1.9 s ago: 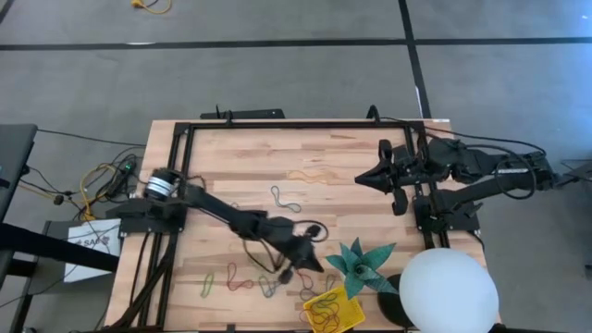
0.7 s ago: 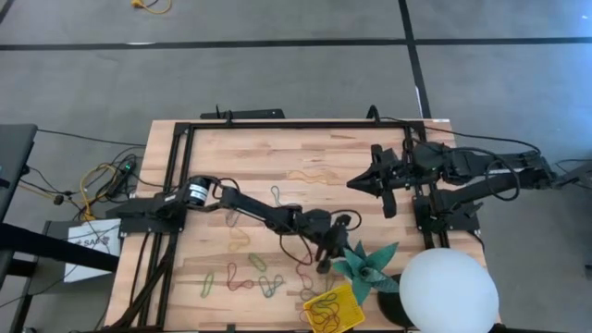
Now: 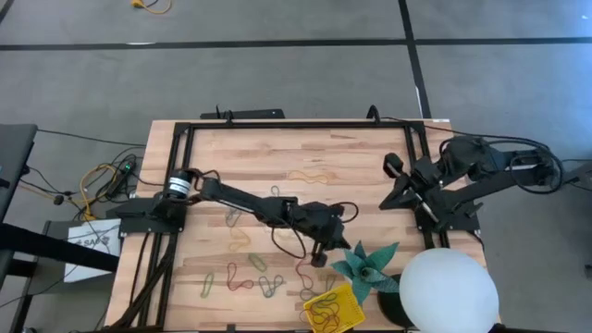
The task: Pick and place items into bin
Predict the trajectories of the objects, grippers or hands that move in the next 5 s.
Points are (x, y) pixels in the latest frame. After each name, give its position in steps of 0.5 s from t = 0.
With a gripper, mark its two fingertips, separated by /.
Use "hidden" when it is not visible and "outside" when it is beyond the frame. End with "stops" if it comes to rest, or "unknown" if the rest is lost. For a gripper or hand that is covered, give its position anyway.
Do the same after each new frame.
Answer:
green potted succulent plant: (365, 272) (366, 272) (370, 267) (384, 248) (382, 242) (379, 237) stops
robot's left gripper: (348, 250)/(348, 250) (332, 304)/(332, 304) (357, 284)/(357, 284) (367, 243)/(367, 243) (367, 223)/(367, 223) (322, 217)/(322, 217) (243, 187)/(243, 187) (220, 187)/(220, 187) (213, 178)/(213, 178) stops
robot's right gripper: (380, 209)/(380, 209) (380, 211)/(379, 211) (380, 210)/(380, 210) (380, 210)/(380, 209) (379, 211)/(379, 211) (363, 216)/(363, 215) (324, 227)/(324, 227) (301, 220)/(301, 219) (296, 193)/(297, 193) (315, 178)/(317, 175) (314, 176)/(317, 172)

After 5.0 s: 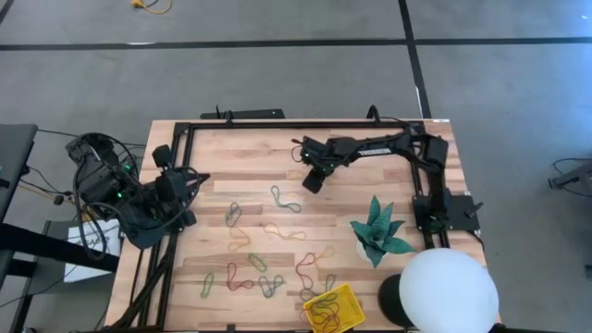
robot's right gripper: (314, 176)/(317, 172) (315, 175)/(318, 171) (312, 178)/(315, 174) (315, 175)/(317, 172) (309, 185)/(309, 185) (308, 186)/(309, 183) (313, 185)/(317, 177) (310, 180)/(313, 173) (308, 185)/(311, 179) (302, 186)/(302, 185) (301, 191)/(301, 191)

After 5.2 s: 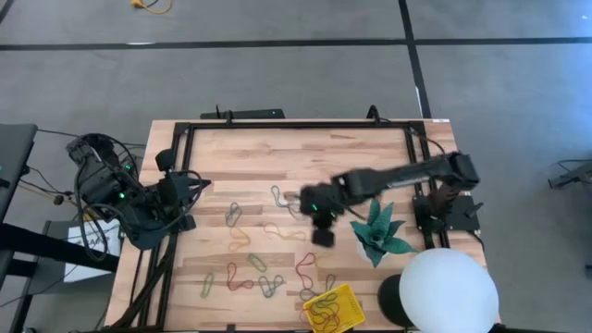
robot's left gripper: (211, 182)/(211, 182) (212, 183)/(212, 183) (213, 184)/(213, 184) (213, 184)/(213, 184) (213, 184)/(213, 184) (217, 188)/(217, 188) (228, 201)/(228, 201) (209, 187)/(209, 187) (221, 202)/(225, 208) (227, 202)/(232, 209) (230, 205)/(234, 211)
robot's right gripper: (312, 222)/(312, 222) (326, 288)/(326, 288) (339, 314)/(339, 314) (338, 320)/(338, 320) (337, 323)/(336, 321) (327, 320)/(324, 314) (315, 301)/(313, 295) (311, 235)/(309, 229) (298, 201)/(299, 196) (292, 193)/(293, 188) (291, 193)/(292, 188)

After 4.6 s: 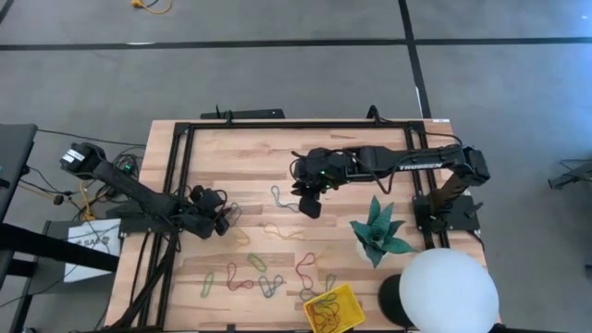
twisted teal rubber band: (233, 215) (234, 215) (242, 221) (281, 257) (324, 304) (331, 312) (327, 312) stops
robot's left gripper: (227, 202)/(231, 208) (229, 205)/(233, 211) (246, 218)/(246, 219) (275, 253)/(275, 253) (322, 306)/(322, 306) (332, 315)/(332, 315) (328, 303)/(326, 310) (302, 252)/(300, 260) (270, 206)/(270, 214) (279, 201)/(279, 207) (287, 200)/(287, 206)
robot's right gripper: (292, 193)/(293, 188) (291, 193)/(292, 188) (291, 197)/(292, 193) (305, 221)/(304, 216) (318, 227)/(316, 221) (314, 230)/(313, 224) (314, 230)/(313, 224) (319, 228)/(319, 222) (337, 215)/(336, 210) (342, 220)/(342, 215) (339, 208)/(339, 203)

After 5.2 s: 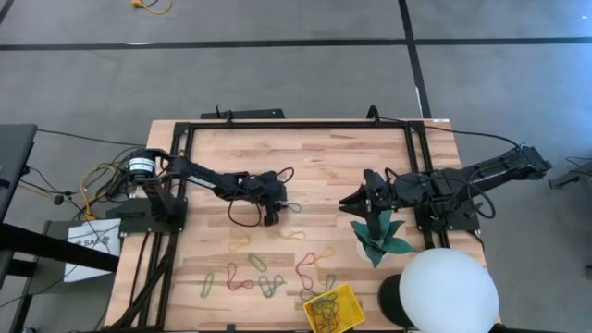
long teal rubber band: (285, 201) (288, 202) (302, 231) (316, 260) (320, 276) (323, 292) (327, 304) (328, 309) stops
robot's left gripper: (287, 201)/(287, 206) (286, 202)/(286, 207) (295, 221)/(295, 221) (313, 254)/(313, 254) (315, 279)/(315, 279) (315, 291)/(315, 291) (329, 307)/(329, 307) (329, 300)/(329, 300) (324, 304)/(324, 304) (323, 304)/(322, 308) (301, 274)/(300, 279)

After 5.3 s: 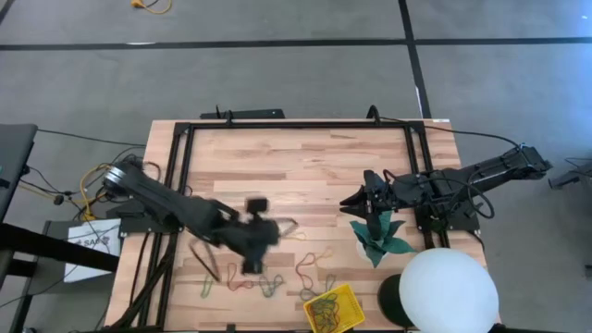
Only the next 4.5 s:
robot's left gripper: (274, 234)/(273, 240) (232, 188)/(233, 193) (223, 187)/(224, 192) (222, 192)/(223, 197) stops
robot's right gripper: (340, 209)/(340, 204) (340, 209)/(340, 204) (330, 204)/(331, 199) (297, 210)/(297, 205) (286, 236)/(287, 231) (283, 238)/(284, 234) (282, 238)/(283, 233) (286, 240)/(286, 236) (287, 241)/(287, 237) (281, 238)/(281, 238)

